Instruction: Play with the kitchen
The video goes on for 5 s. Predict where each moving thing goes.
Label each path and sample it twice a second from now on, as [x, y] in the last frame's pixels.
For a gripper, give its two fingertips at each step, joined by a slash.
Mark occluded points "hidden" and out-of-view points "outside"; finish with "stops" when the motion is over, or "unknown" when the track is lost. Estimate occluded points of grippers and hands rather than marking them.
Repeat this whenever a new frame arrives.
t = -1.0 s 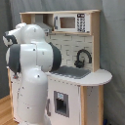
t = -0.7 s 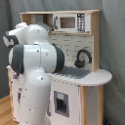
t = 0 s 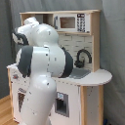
gripper: [46, 65]/[46, 65] [49, 66]/[49, 66] [54, 66]/[54, 66] [59, 68]/[59, 68] [62, 70]/[62, 70] [63, 72]/[63, 72] [64, 73]/[64, 73] [64, 73]/[64, 73] [63, 74]/[63, 74] [63, 73]/[63, 73] [62, 72]/[62, 72]

